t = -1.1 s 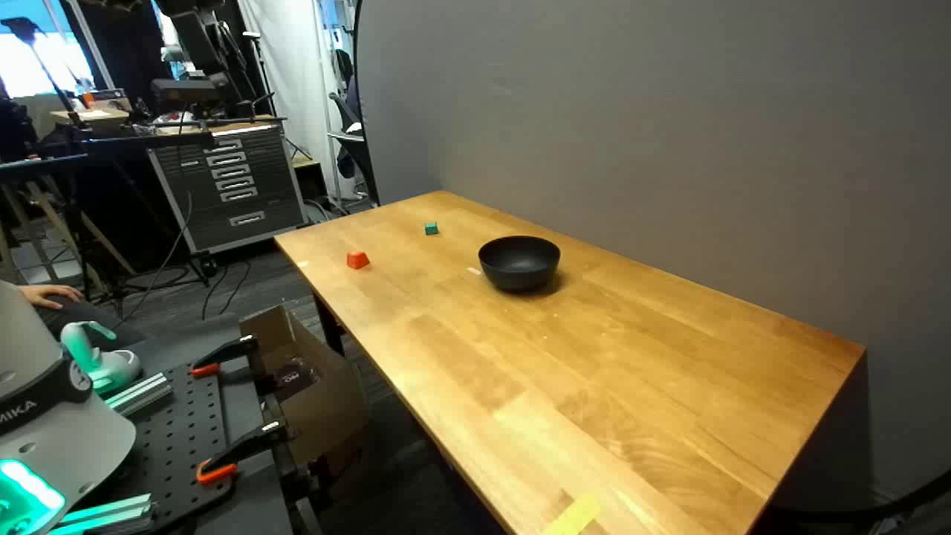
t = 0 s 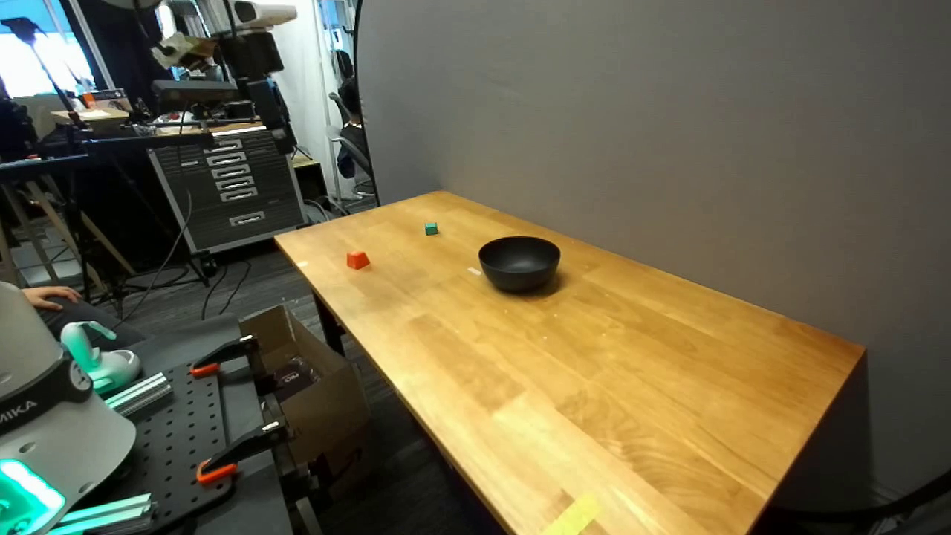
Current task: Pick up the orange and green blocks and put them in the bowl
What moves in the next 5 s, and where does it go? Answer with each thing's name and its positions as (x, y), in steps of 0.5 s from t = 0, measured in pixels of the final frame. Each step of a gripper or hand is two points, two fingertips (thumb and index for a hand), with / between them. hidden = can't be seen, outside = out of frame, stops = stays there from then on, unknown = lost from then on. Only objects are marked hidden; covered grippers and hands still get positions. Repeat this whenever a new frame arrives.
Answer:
orange block: (358, 260) (358, 260) (358, 260) (358, 260) (359, 260) (366, 258) (397, 248) (455, 230) (493, 233) (512, 255) (523, 267)
hand on the left: outside outside (4, 220)/(16, 226) (4, 221)/(17, 228) outside outside outside (89, 220)/(104, 229) (78, 209)/(97, 217) (57, 189)/(85, 196) (52, 176)/(82, 180)
gripper: (288, 151)/(291, 145) (327, 195)/(318, 186) (349, 239)/(335, 229) (359, 257)/(345, 248) (371, 262)/(356, 255) (365, 267)/(359, 262) (402, 242)/(399, 240) (458, 218)/(457, 217) (517, 231)/(516, 231) (485, 224)/(480, 218) (426, 213)/(419, 203)

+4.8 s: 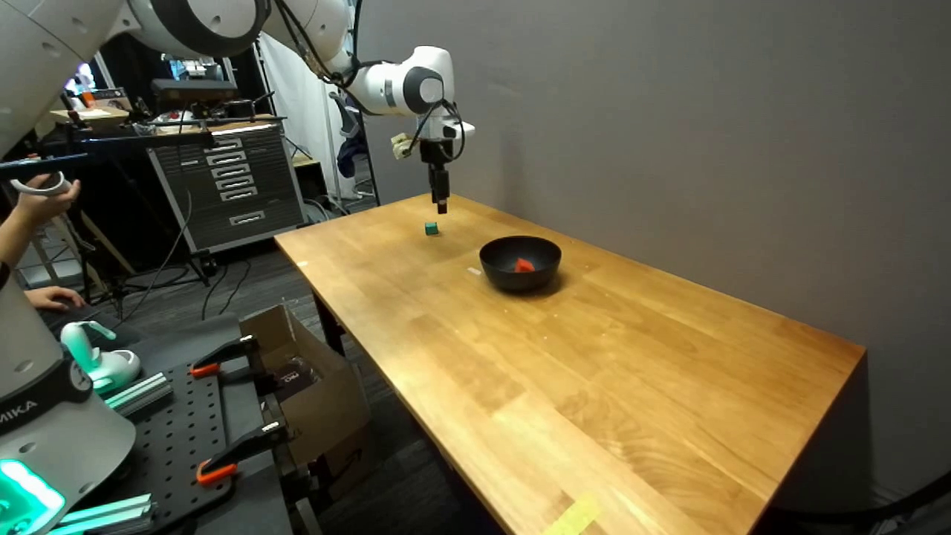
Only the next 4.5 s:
green block: (431, 229) (431, 229) (431, 229) (431, 229) (433, 230) (434, 230) (466, 218) (499, 206) (511, 221) (511, 272)
hand on the left: (45, 177)/(77, 183) (62, 175)/(90, 176) (79, 174)/(103, 168) (92, 174)/(113, 166) (97, 178)/(116, 173) (102, 183)/(120, 179) (58, 205)/(77, 207) (14, 229)/(33, 235) (28, 256)/(43, 256) outside
gripper: (442, 213)/(436, 203) (417, 231)/(411, 221) (421, 242)/(416, 231) (425, 230)/(420, 218) (430, 233)/(425, 222) (439, 234)/(435, 230) (465, 229)/(463, 227) (506, 205)/(507, 206) (516, 214)/(519, 217) (498, 209)/(499, 210)

